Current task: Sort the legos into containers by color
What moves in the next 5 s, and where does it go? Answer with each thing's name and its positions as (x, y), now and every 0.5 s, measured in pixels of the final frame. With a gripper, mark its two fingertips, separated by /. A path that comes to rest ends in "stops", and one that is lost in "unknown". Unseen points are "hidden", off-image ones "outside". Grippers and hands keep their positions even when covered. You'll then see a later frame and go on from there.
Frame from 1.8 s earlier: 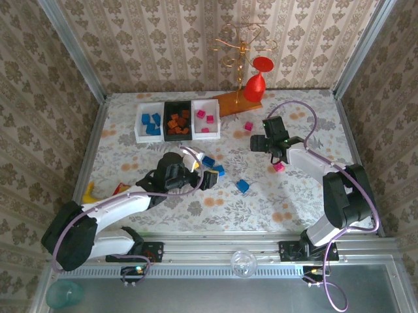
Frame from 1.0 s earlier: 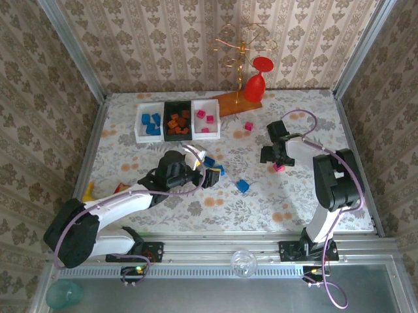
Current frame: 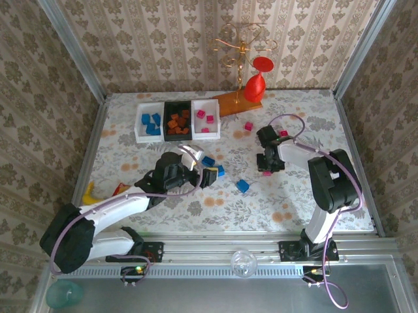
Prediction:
pink lego brick: (267, 171) hidden hidden hidden (199, 127) stops
robot's left gripper: (201, 159)/(217, 169) (174, 157)/(193, 162) (171, 160)/(190, 164) (172, 161)/(190, 165) (173, 161)/(191, 165) (184, 163)/(201, 168) (186, 160)/(203, 166) (185, 159)/(202, 165) (184, 158)/(201, 164) (169, 157)/(188, 160) (171, 160)/(189, 163)
robot's right gripper: (263, 168)/(270, 168) (215, 129)/(221, 129) (198, 112)/(203, 112) (197, 106)/(202, 106) (200, 107)/(211, 107) (233, 117)/(248, 118) (240, 125)/(254, 127) (243, 122)/(255, 124) (246, 123)/(253, 124) (220, 121)/(227, 121) (199, 114)/(209, 112)

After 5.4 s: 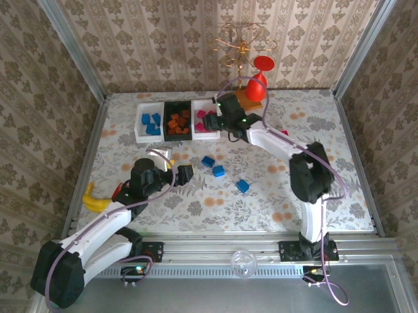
pink lego brick: hidden hidden hidden hidden (286, 154) (279, 156) hidden hidden (204, 127) stops
robot's left gripper: (175, 161)/(192, 165) (181, 162)/(198, 166) (199, 160)/(215, 170) (212, 158)/(226, 168) (212, 158)/(226, 168) (210, 159)/(225, 169) (176, 154)/(194, 157) (163, 154)/(181, 156) (181, 159)/(198, 164) (197, 154)/(213, 159) (201, 154)/(216, 160)
robot's right gripper: (208, 120)/(223, 117) (248, 140)/(267, 140) (270, 142)/(293, 147) (275, 139)/(295, 144) (272, 148)/(289, 152) (274, 153)/(283, 155) (230, 138)/(237, 138) (199, 117)/(208, 117) (220, 120)/(235, 118) (243, 146)/(261, 144) (245, 147)/(263, 144)

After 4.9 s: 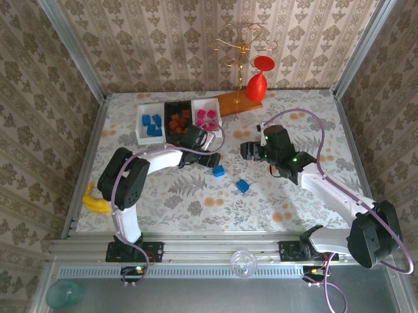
robot's left gripper: (201, 153)/(216, 159) (201, 157)/(213, 162) (186, 159)/(195, 161) (144, 128)/(154, 126) (141, 121)/(154, 119) (143, 123)/(158, 120) (158, 148)/(175, 147) (167, 160)/(183, 162) (160, 158)/(177, 160) (134, 159)/(154, 156) (128, 162)/(149, 158)
robot's right gripper: (245, 146)/(263, 144) (245, 147)/(264, 145) (238, 149)/(257, 146) (225, 157)/(243, 151) (224, 158)/(242, 153) (217, 163)/(235, 158) (214, 165)/(232, 159) (209, 172)/(227, 165) (214, 174)/(224, 170) (184, 151)/(192, 149) (154, 125)/(161, 123)

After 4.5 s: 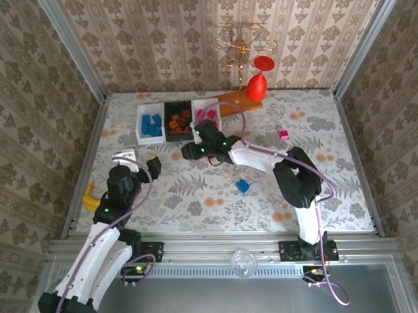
blue lego brick: (242, 186) hidden hidden (242, 186) (242, 186) hidden (171, 144) hidden hidden (150, 115) (150, 115)
robot's left gripper: (134, 159)/(155, 156) (128, 162)/(149, 158) (129, 163)/(149, 159) (139, 161)/(159, 159) (171, 161)/(186, 166) (173, 161)/(188, 167) (146, 158)/(165, 158) (134, 161)/(154, 158) (133, 161)/(153, 158) (148, 160)/(166, 159) (185, 152)/(201, 159)
robot's right gripper: (185, 153)/(193, 150) (154, 125)/(162, 123) (149, 123)/(161, 118) (168, 124)/(184, 119) (228, 175)/(247, 169) (235, 191)/(245, 187) (198, 170)/(204, 168) (151, 132)/(156, 130) (149, 120)/(160, 116) (165, 118)/(180, 112) (235, 137)/(254, 135)

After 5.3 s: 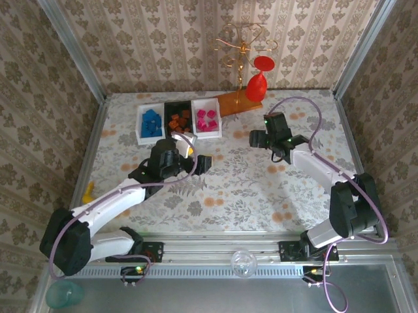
pink lego brick: hidden hidden (283, 135) (282, 135) hidden (202, 115) (204, 121) stops
robot's left gripper: (195, 149)/(211, 157) (192, 148)/(209, 155) (190, 149)/(207, 156) (186, 149)/(204, 156) (166, 148)/(185, 151) (158, 147)/(177, 149) (153, 147)/(173, 148) (128, 152)/(153, 149) (103, 160)/(128, 153) (111, 160)/(134, 156) (117, 151)/(140, 151)
robot's right gripper: (256, 136)/(276, 137) (276, 136)/(294, 140) (277, 135)/(290, 137) (276, 135)/(283, 136) (241, 133)/(247, 133) (206, 114)/(215, 113) (216, 119)/(231, 116) (266, 136)/(291, 134) (283, 142)/(307, 143) (280, 140)/(303, 140) (276, 150)/(298, 148)

